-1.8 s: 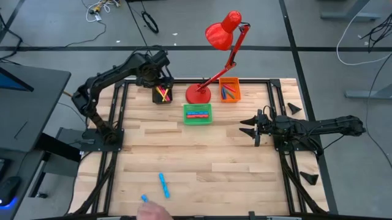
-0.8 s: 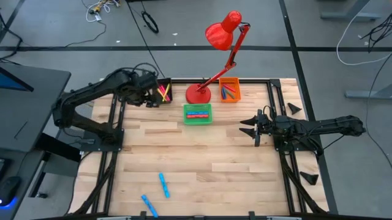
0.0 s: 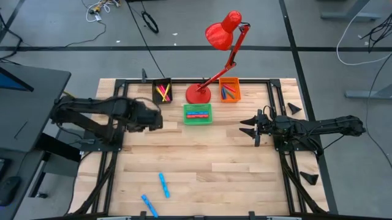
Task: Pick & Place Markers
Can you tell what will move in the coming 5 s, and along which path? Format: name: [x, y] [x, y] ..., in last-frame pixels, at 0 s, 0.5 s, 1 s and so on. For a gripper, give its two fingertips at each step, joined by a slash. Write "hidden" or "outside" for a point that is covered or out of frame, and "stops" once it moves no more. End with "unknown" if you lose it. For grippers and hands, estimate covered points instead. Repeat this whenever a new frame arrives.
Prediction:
robot's left gripper: [143, 129]/[153, 128] [143, 147]/[153, 145] [154, 164]/[165, 161] [157, 178]/[167, 176] [159, 184]/[169, 183] [158, 184]/[168, 183] [158, 181]/[166, 182] [159, 182]/[167, 183] [162, 181]/[167, 183] [165, 183]/[167, 186] [169, 184]/[169, 187]

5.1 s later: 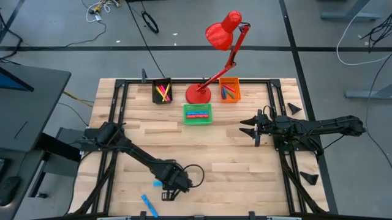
blue marker: [166, 183] hidden [173, 173] [173, 172] hidden [174, 172] [174, 172] [174, 172] [171, 172] [170, 167] [166, 165]
robot's left gripper: [170, 182]/[170, 186] [175, 177]/[172, 179] [176, 177]/[172, 178] [174, 175]/[165, 181] [169, 171]/[175, 181] [174, 167]/[185, 166] [166, 167]/[177, 164] [169, 168]/[178, 166] [170, 167]/[172, 167] [173, 162]/[175, 163] [170, 163]/[171, 166]

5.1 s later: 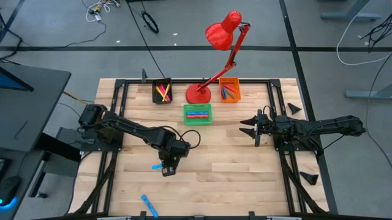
blue marker: [165, 164] [169, 154] [177, 135] [188, 120] [193, 118] [197, 116] [198, 119] [197, 120] [197, 120] hidden hidden
robot's left gripper: [170, 163]/[170, 165] [174, 153]/[173, 156] [182, 133]/[181, 136] [193, 117]/[193, 119] [198, 111]/[198, 114] [202, 114]/[202, 117] [202, 114]/[202, 119] [201, 111]/[201, 120] [195, 107]/[200, 116] [187, 107]/[196, 114] [187, 116]/[198, 121]

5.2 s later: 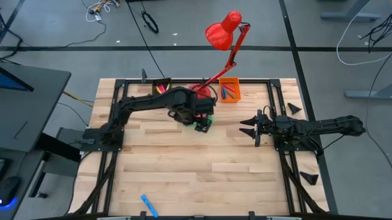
robot's left gripper: [186, 122]/[198, 127] [160, 137]/[174, 139] [147, 153]/[162, 152] [139, 167]/[154, 165] [134, 181]/[149, 179] [136, 193]/[151, 191] [134, 197]/[148, 196] [144, 197]/[156, 195] [148, 196]/[160, 195] [151, 197]/[156, 197] [155, 194]/[158, 195]

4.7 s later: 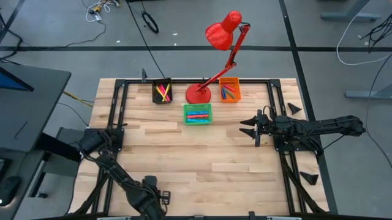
blue marker: hidden hidden [164, 183] [167, 172] [171, 155] [175, 136] [189, 119] [195, 107] [196, 109] stops
robot's left gripper: [153, 197]/[156, 197] [158, 191]/[161, 192] [166, 179]/[168, 182] [170, 171]/[171, 174] [175, 155]/[174, 157] [177, 136]/[177, 139] [191, 119]/[191, 121] [196, 107]/[196, 109] [198, 107]/[199, 110] [199, 112]/[199, 114] [198, 113]/[198, 117]

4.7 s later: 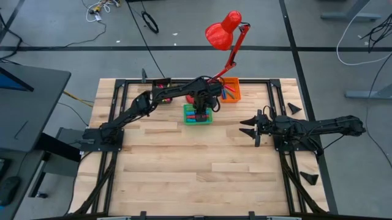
robot's left gripper: [199, 112]/[199, 115] [197, 112]/[198, 118] [198, 107]/[200, 117] [201, 98]/[202, 110] [179, 104]/[179, 116] [153, 109]/[155, 121] [148, 109]/[149, 121] [147, 112]/[147, 125] [150, 114]/[150, 126] [152, 119]/[149, 132] [154, 122]/[152, 133]

